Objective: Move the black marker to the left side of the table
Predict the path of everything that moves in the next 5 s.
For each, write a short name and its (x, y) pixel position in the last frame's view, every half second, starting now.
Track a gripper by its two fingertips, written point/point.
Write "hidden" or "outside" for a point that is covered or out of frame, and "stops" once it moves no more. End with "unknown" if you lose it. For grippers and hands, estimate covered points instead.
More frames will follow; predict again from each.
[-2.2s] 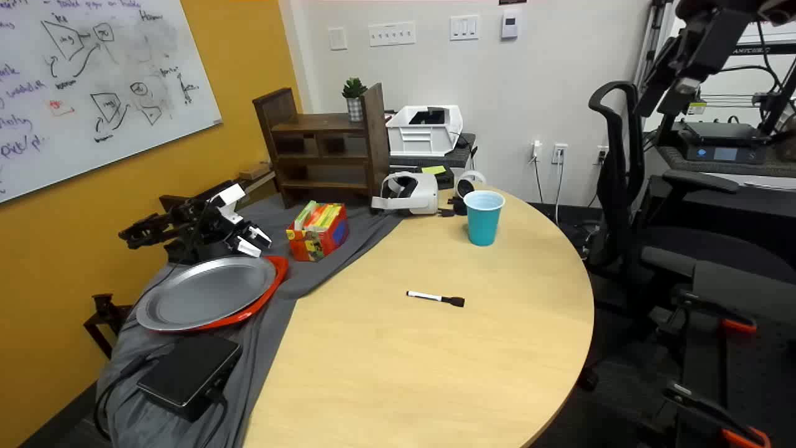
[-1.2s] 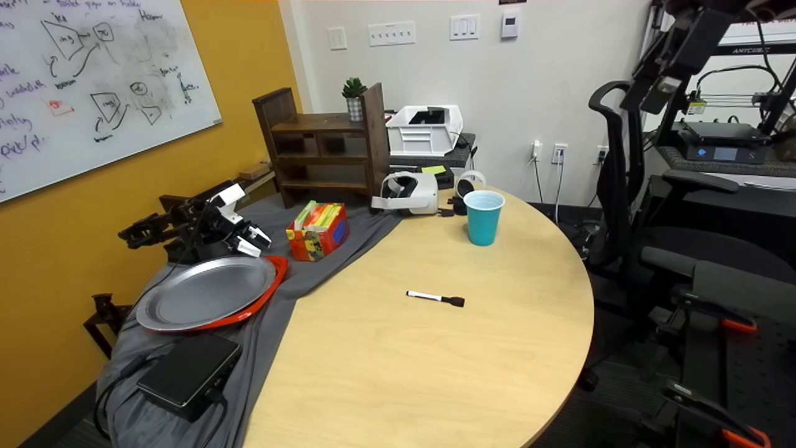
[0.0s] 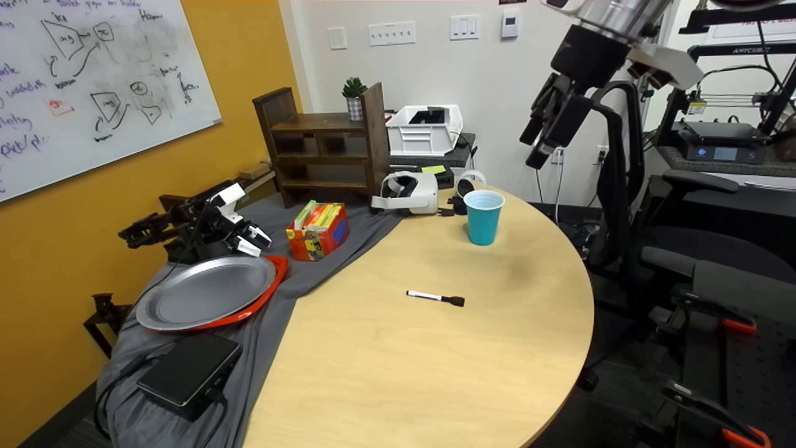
gripper: (524, 143)/(531, 165) (489, 168)/(495, 195) (461, 185)/(466, 213) (459, 187)/(463, 215) (465, 192)/(463, 217) (464, 205)/(460, 230) (450, 220)/(445, 245) (444, 248)/(440, 273) (450, 265)/(447, 290) (444, 267)/(438, 292) (439, 267)/(430, 292)

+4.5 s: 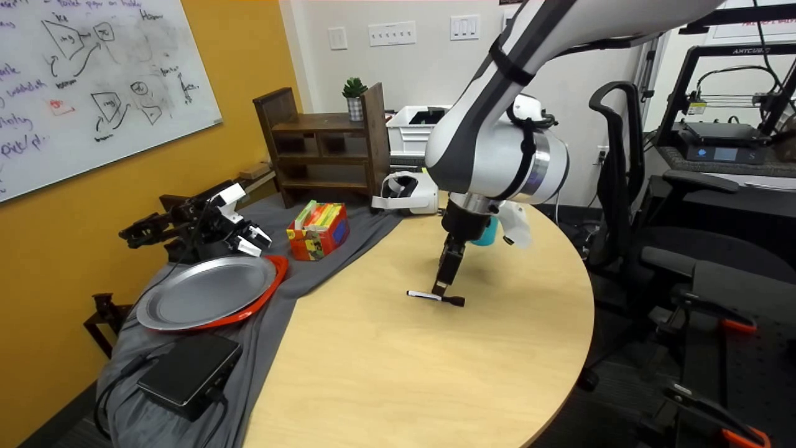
gripper: (445, 267)/(439, 292) (439, 267)/(431, 292) (439, 270)/(430, 296) (440, 269)/(431, 294) (437, 273)/(427, 299) (433, 280)/(425, 301) (432, 283)/(425, 300) (434, 285)/(427, 301) (434, 288)/(428, 304) (430, 295)/(429, 298) (429, 292)/(427, 295)

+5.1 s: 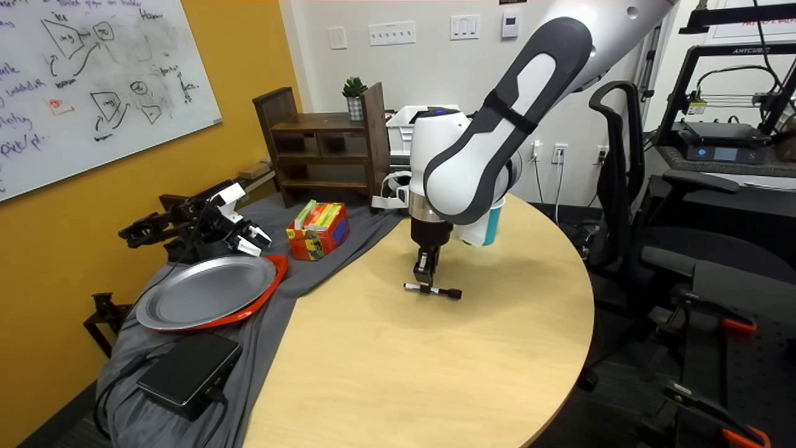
black and white marker: (433, 290) (422, 272) (404, 274) (392, 291) (392, 309) (388, 321) (385, 333) (377, 342) (369, 350) (363, 357) (363, 357)
gripper: (427, 288)/(426, 291) (417, 270)/(416, 274) (397, 272)/(397, 276) (384, 290)/(384, 294) (383, 309)/(385, 313) (383, 329)/(387, 332) (376, 338)/(381, 340) (368, 343)/(373, 345) (353, 345)/(359, 348) (342, 338)/(370, 351) (328, 311)/(362, 331)

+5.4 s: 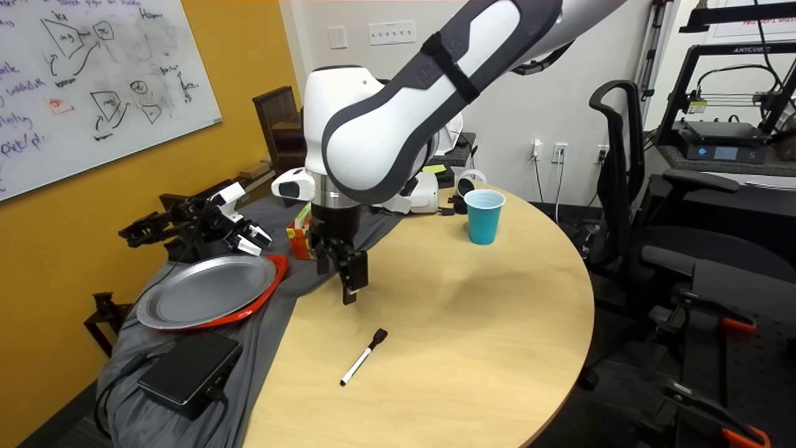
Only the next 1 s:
gripper: (323, 275)/(348, 301) (340, 237)/(353, 267) (356, 224)/(367, 255)

